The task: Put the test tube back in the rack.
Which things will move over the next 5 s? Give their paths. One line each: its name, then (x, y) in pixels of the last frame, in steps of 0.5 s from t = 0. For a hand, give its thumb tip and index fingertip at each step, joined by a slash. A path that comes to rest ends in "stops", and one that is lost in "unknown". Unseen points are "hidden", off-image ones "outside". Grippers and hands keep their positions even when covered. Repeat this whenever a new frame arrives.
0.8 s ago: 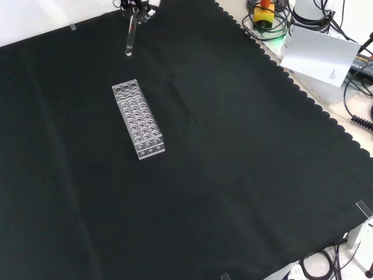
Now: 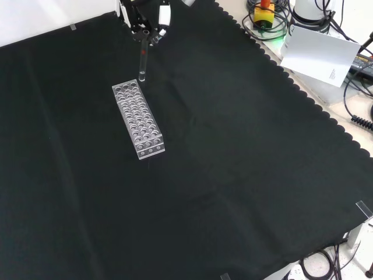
clear glass test tube: (144, 56) (143, 65) (143, 74) (143, 78) (141, 79) (141, 82) (142, 84) (142, 84) (142, 85) stops
black and white robot hand: (150, 42)/(141, 37) (149, 54)/(140, 49) (149, 63)/(139, 59) (148, 68)/(138, 64) (145, 70)/(135, 65) (145, 73)/(135, 69) (146, 76)/(136, 71) (146, 76)/(136, 71) (146, 77)/(136, 72) (146, 78)/(136, 74) (145, 80)/(135, 76)

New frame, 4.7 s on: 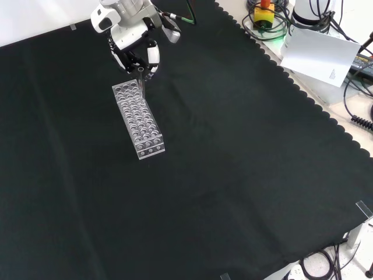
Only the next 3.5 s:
clear glass test tube: (142, 87) (141, 89) (140, 92) (141, 95) (144, 99) stops
black and white robot hand: (146, 78)/(136, 74) (145, 81)/(134, 77) (144, 83)/(133, 79) (144, 87)/(134, 83) (147, 92)/(137, 88) (149, 96)/(126, 96) (147, 92)/(109, 92) (144, 82)/(95, 79)

